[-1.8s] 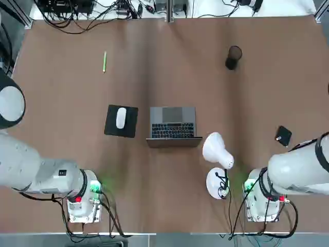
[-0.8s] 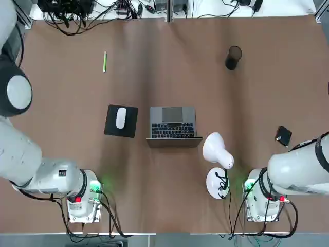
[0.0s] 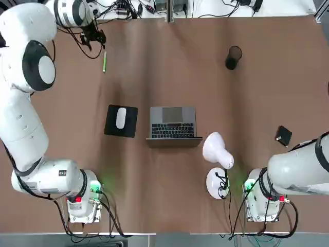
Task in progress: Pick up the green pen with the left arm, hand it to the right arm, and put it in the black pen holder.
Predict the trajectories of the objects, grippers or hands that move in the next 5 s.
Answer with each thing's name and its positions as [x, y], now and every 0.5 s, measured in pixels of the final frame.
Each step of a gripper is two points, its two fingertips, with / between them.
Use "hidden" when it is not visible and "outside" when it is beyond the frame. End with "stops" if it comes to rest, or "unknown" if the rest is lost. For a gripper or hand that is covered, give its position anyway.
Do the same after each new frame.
green pen: [105, 62] [105, 62] [105, 62] [104, 61] [105, 48] [109, 17] [128, 14] [146, 12] [162, 15] [172, 22] [174, 19]
left gripper: [91, 50]/[104, 49] [96, 67]/[108, 66] [98, 70]/[108, 69] [102, 71]/[105, 70] [103, 59]/[106, 59] [108, 33]/[111, 33] [123, 29]/[125, 29] [138, 25]/[140, 24] [152, 26]/[154, 25] [162, 32]/[164, 30] [164, 29]/[166, 27]
right gripper: outside outside outside outside outside outside outside outside [198, 16]/[197, 4] [187, 20]/[184, 7] [182, 23]/[178, 9]

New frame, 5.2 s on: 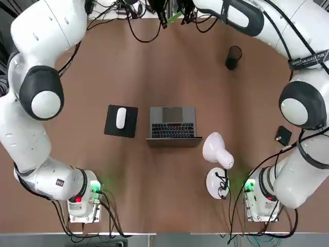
green pen: [174, 17] [174, 18] [175, 17] [179, 16] [196, 12] [222, 19] [233, 27] [234, 35] [235, 41] [235, 47] [234, 53]
left gripper: [164, 28]/[166, 26] [164, 28]/[166, 26] [165, 29]/[167, 24] [164, 33]/[166, 26] [149, 26]/[152, 18] [121, 20]/[126, 10] outside outside outside outside outside
right gripper: [182, 24]/[178, 10] [180, 16]/[179, 12] [180, 16]/[179, 12] [186, 12]/[184, 9] [203, 5]/[200, 3] [225, 8]/[223, 7] [235, 16]/[232, 15] [236, 26]/[233, 25] [237, 32]/[235, 32] [238, 32]/[234, 32] [238, 26]/[232, 28]

